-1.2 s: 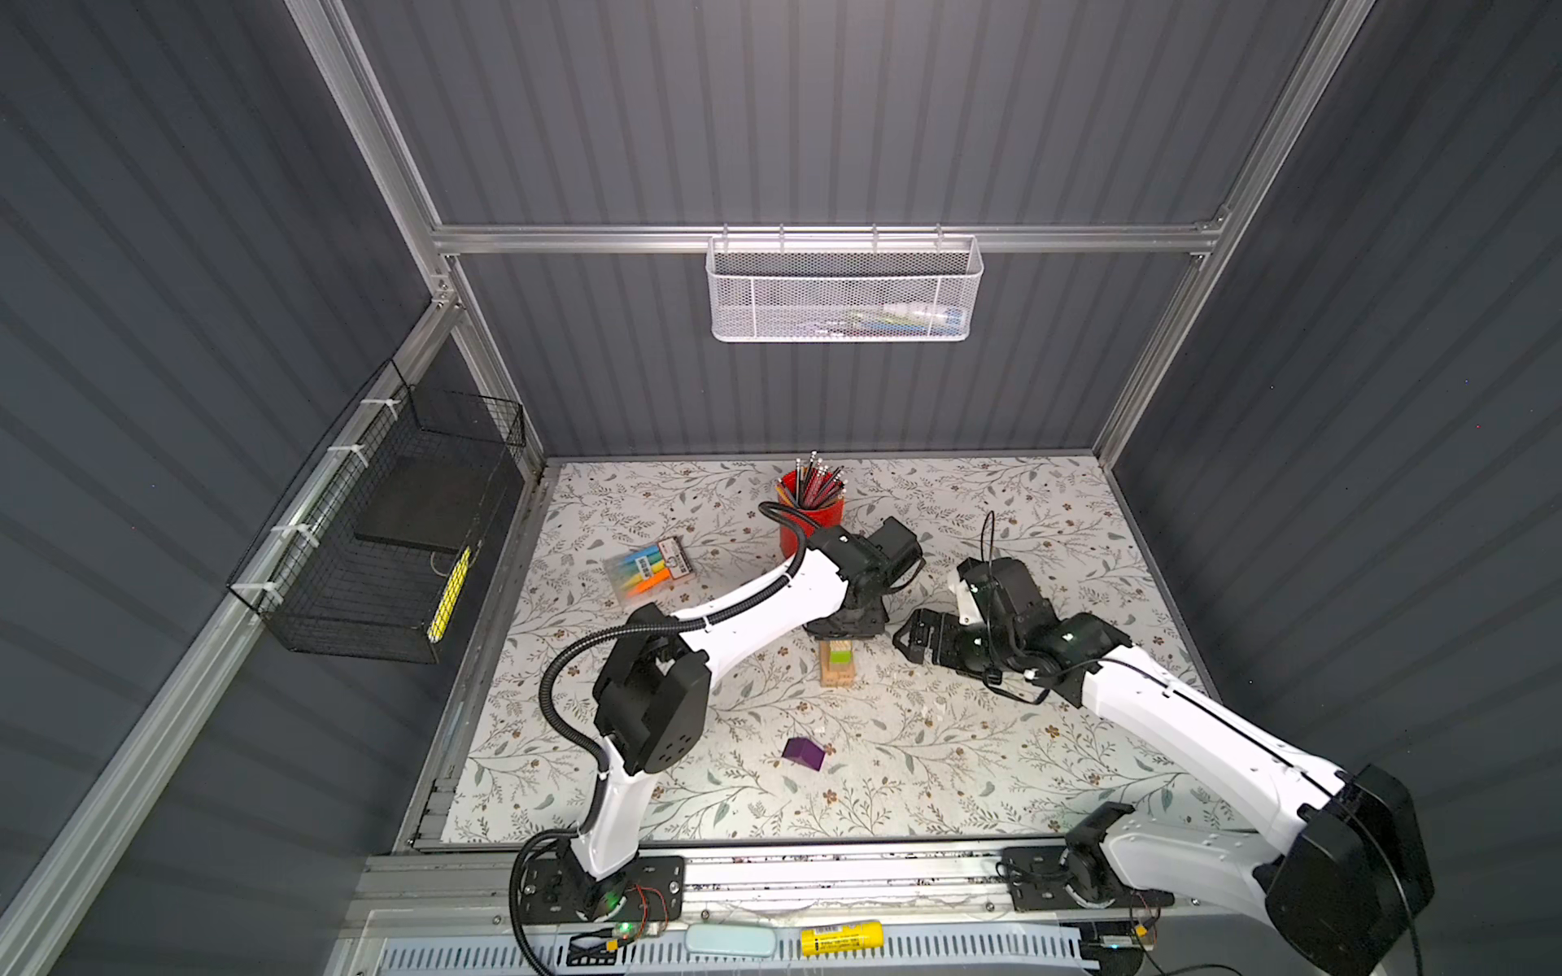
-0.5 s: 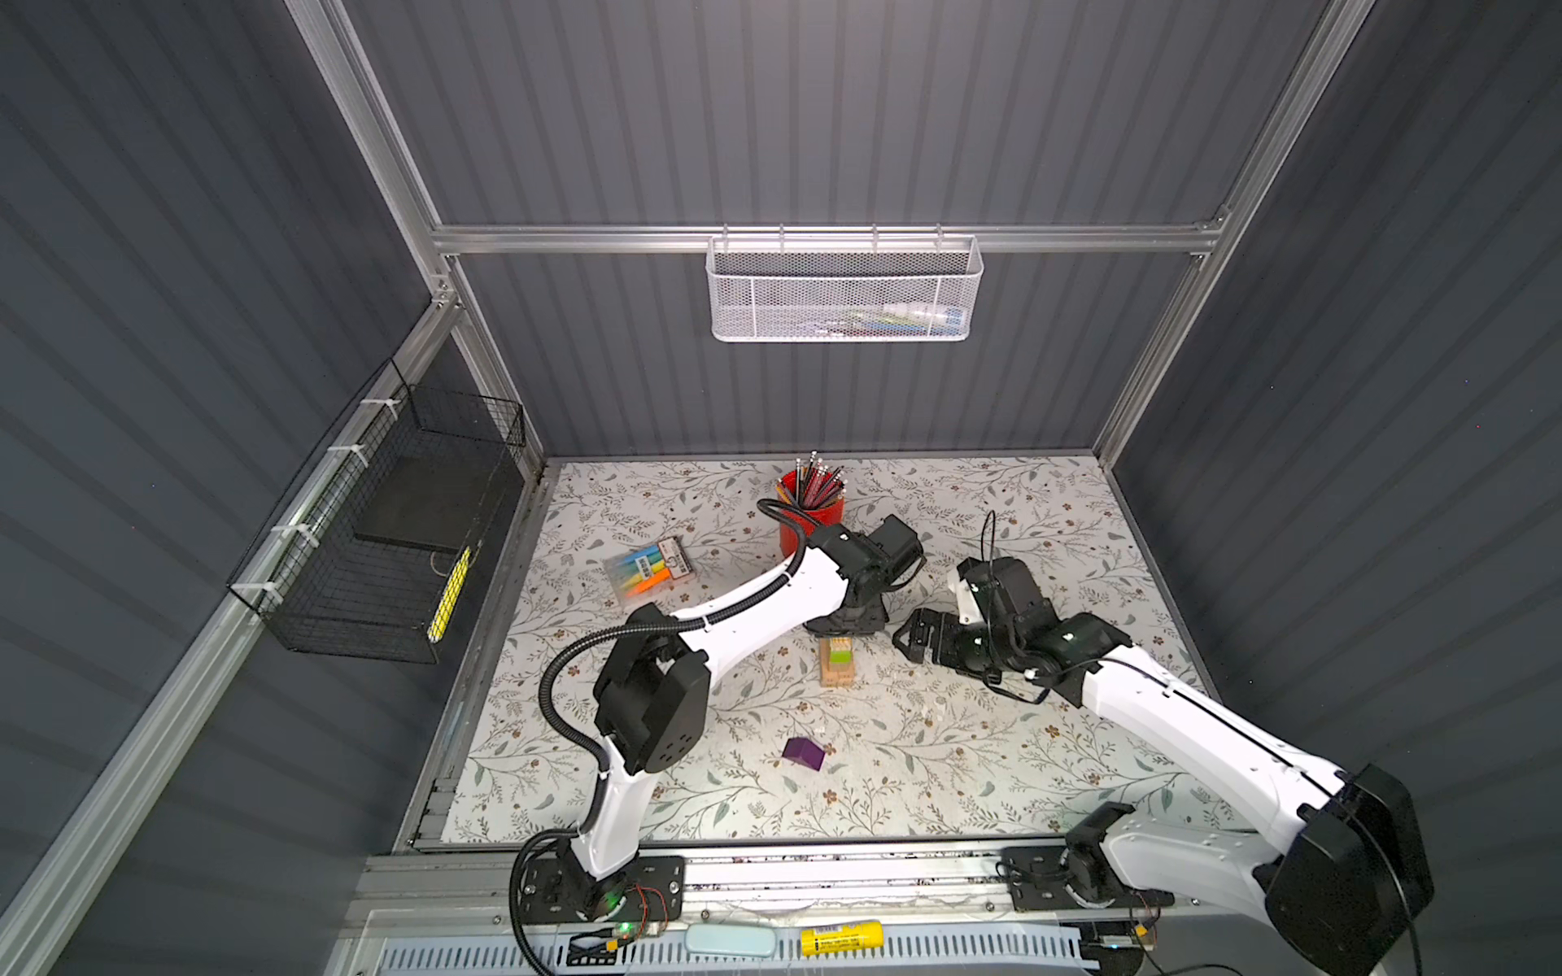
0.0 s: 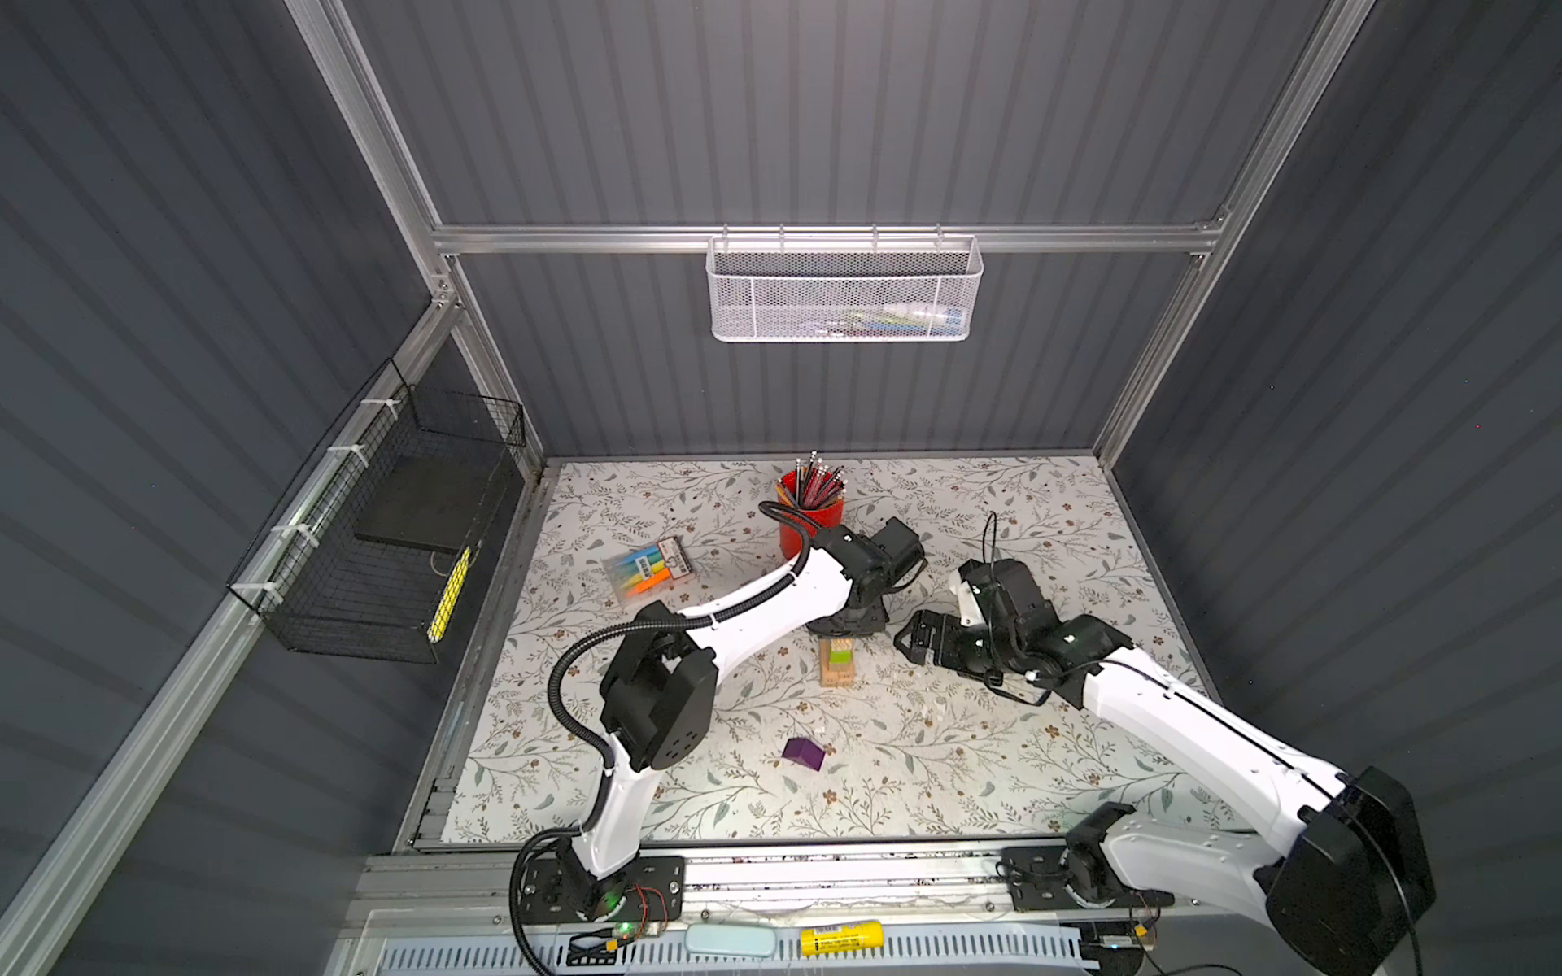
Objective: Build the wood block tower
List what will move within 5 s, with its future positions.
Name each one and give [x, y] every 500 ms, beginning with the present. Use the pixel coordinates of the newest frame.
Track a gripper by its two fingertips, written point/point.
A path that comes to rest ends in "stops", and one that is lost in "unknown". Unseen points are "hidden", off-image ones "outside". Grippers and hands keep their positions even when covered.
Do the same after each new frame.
robot's left gripper: [831, 627]/[851, 626] [828, 627]/[853, 626] [822, 621]/[858, 619] [763, 593]/[816, 589] [680, 645]/[746, 638] [636, 679]/[709, 661] [622, 691]/[695, 667] [620, 691]/[692, 666] [618, 694]/[689, 668] [614, 694]/[685, 668] [603, 682]/[677, 657]
robot's right gripper: [895, 641]/[948, 658] [896, 641]/[948, 658] [898, 642]/[951, 657] [882, 657]/[937, 653] [819, 737]/[872, 701] [795, 768]/[835, 730] [787, 771]/[819, 736] [778, 780]/[801, 752] [785, 772]/[803, 752] [787, 764]/[803, 749] [798, 691]/[819, 683]

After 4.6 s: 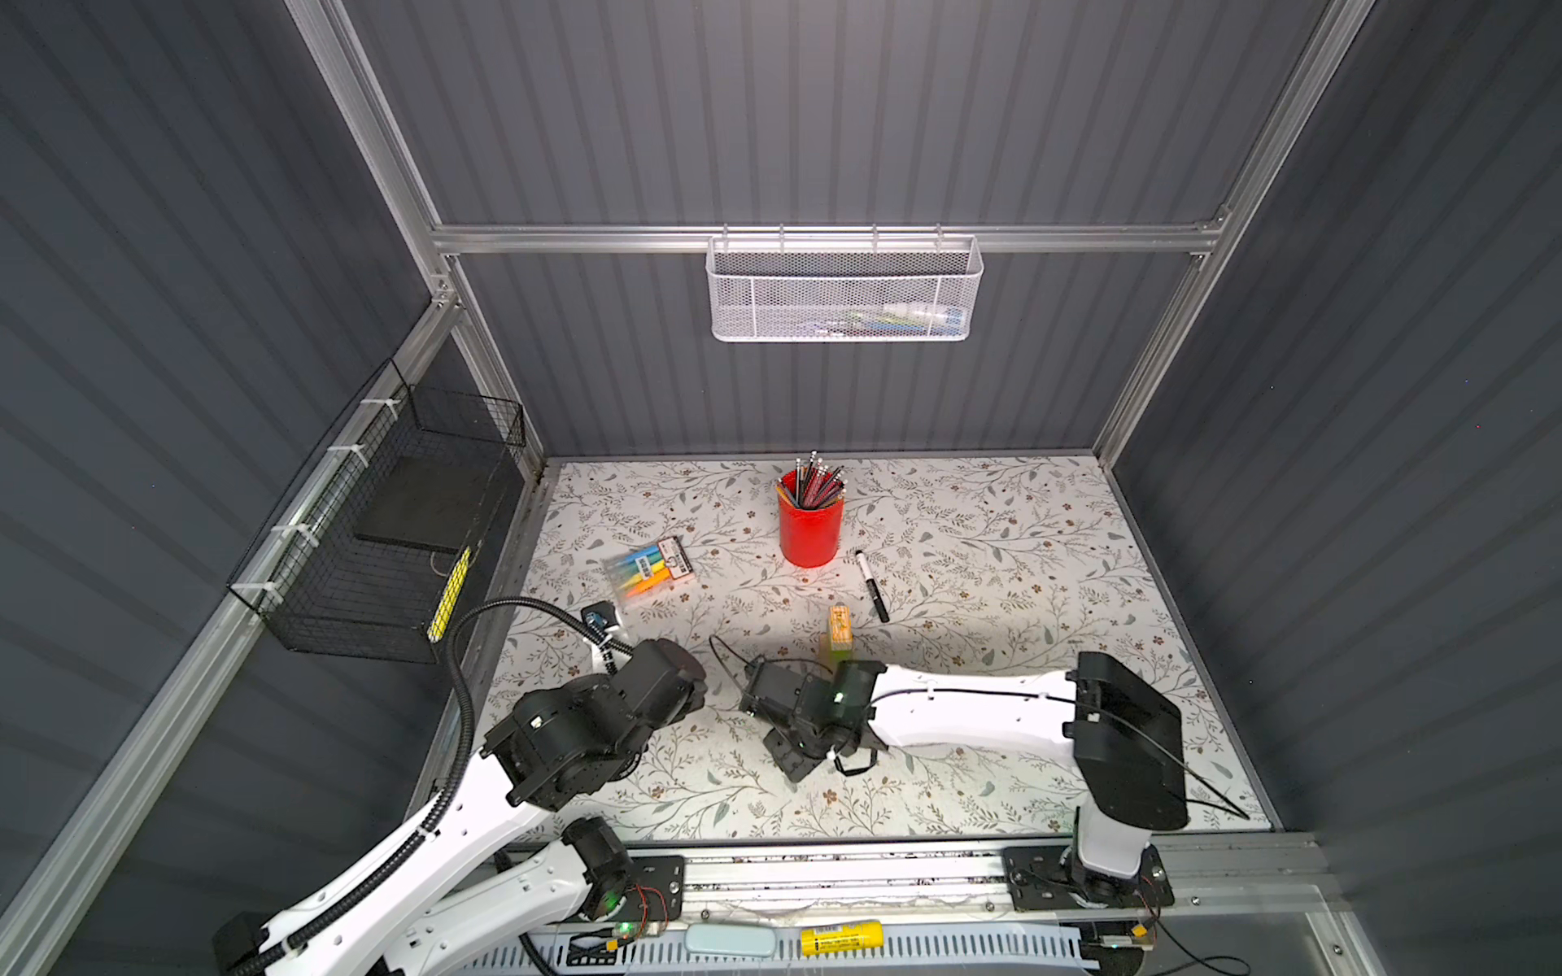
robot's left gripper: [610, 692]/[683, 666] [607, 678]/[681, 654] [654, 658]/[725, 644] [669, 655]/[738, 641] [669, 657]/[738, 643] [668, 657]/[737, 643] [668, 657]/[737, 643] [666, 658]/[736, 644] [666, 658]/[736, 644] [666, 658]/[735, 645] [625, 623]/[693, 603]
robot's right gripper: [783, 754]/[799, 740] [809, 671]/[830, 665] [841, 625]/[863, 624] [834, 621]/[856, 620] [829, 620]/[850, 619] [829, 622]/[850, 620] [824, 626]/[852, 624] [825, 630]/[850, 628] [828, 628]/[850, 627] [820, 620]/[859, 618] [950, 556]/[1019, 570]

